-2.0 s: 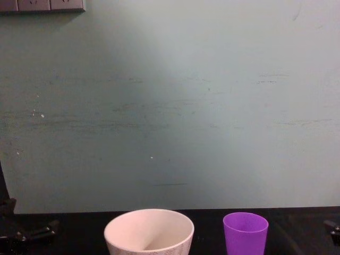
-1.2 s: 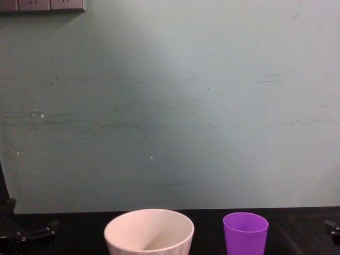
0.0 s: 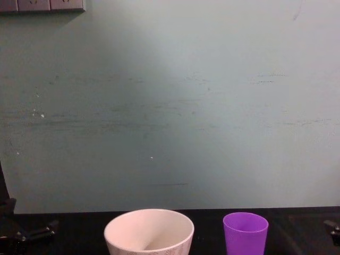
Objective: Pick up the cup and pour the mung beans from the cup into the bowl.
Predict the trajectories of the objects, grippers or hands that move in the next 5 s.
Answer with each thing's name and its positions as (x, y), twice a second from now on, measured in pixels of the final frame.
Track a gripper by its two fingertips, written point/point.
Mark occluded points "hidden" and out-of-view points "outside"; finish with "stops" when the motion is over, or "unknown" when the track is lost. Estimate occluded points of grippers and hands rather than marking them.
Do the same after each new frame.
purple plastic cup: (245, 243) (245, 243) (245, 243) (245, 243) (245, 243) (245, 243) (245, 243) (245, 243) (244, 239) (244, 218) (244, 192)
robot's right gripper: (326, 225)/outside (326, 225)/outside (322, 238)/outside outside/(317, 232) (244, 251)/(279, 228) (228, 244)/(263, 226) (221, 247)/(255, 229) (219, 245)/(253, 228) (222, 243)/(247, 231) (223, 214)/(248, 203) (222, 177)/(247, 169)

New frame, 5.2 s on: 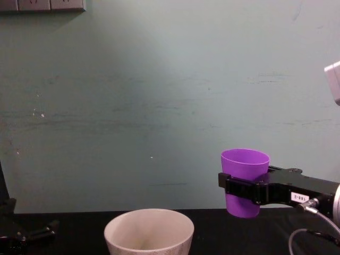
purple plastic cup: (244, 182) (244, 183) (244, 183) (244, 183) (244, 183) (244, 183) (244, 183) (244, 183) (244, 183) (242, 182) (233, 181)
robot's right gripper: (222, 177)/(247, 169) (222, 178)/(247, 169) (222, 178)/(247, 169) (222, 178)/(247, 169) (222, 178)/(247, 169) (222, 178)/(247, 169) (222, 178)/(247, 169) (222, 178)/(247, 169) (222, 178)/(247, 169) (222, 178)/(247, 169) (214, 181)/(239, 168)

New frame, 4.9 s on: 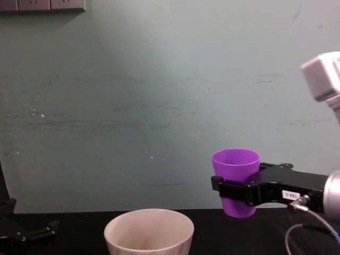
purple plastic cup: (237, 182) (216, 179) (196, 176) (185, 179) (179, 186) (177, 187) (176, 188) stops
robot's right gripper: (216, 180)/(241, 168) (199, 187)/(220, 165) (181, 192)/(196, 162) (176, 195)/(187, 161) (171, 204)/(176, 168) (173, 208)/(172, 172) (172, 211)/(168, 175) (171, 212)/(163, 176) stops

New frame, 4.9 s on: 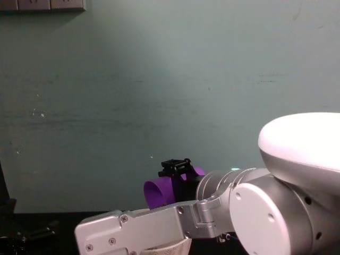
purple plastic cup: (174, 189) (173, 189) (173, 190) (171, 190) (169, 190) (167, 191) (164, 191) (168, 171) (173, 151) (198, 127) (224, 137)
mung beans: (165, 205) (164, 207) (163, 208) (159, 213) (154, 221) hidden (150, 252) stops
robot's right gripper: (172, 212)/(162, 177) (172, 211)/(161, 177) (172, 212)/(161, 177) (172, 211)/(159, 177) (171, 209)/(155, 176) (171, 210)/(151, 179) (171, 208)/(145, 183) (169, 208)/(143, 183) (171, 174)/(157, 140) (186, 145)/(193, 109) (205, 144)/(226, 122)

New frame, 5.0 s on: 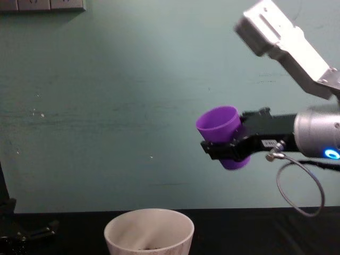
purple plastic cup: (224, 137) (226, 186) (229, 197) (232, 206) (236, 204) (240, 211) (239, 223) (235, 228) (236, 232) stops
robot's right gripper: (205, 144)/(226, 122) (206, 183)/(227, 169) (214, 205)/(235, 194) (213, 206)/(234, 195) (214, 204)/(235, 193) (225, 205)/(247, 198) (220, 222)/(242, 211) (215, 226)/(236, 215) (211, 229)/(239, 214) (205, 203)/(236, 187) (225, 173)/(259, 162)

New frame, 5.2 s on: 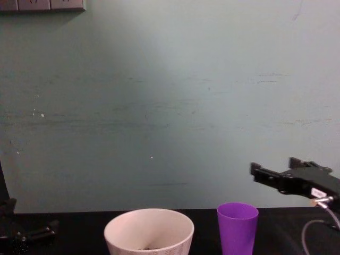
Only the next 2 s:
robot's right gripper: (248, 168)/(284, 161) (282, 188)/(321, 183) (280, 204)/(317, 198) stops

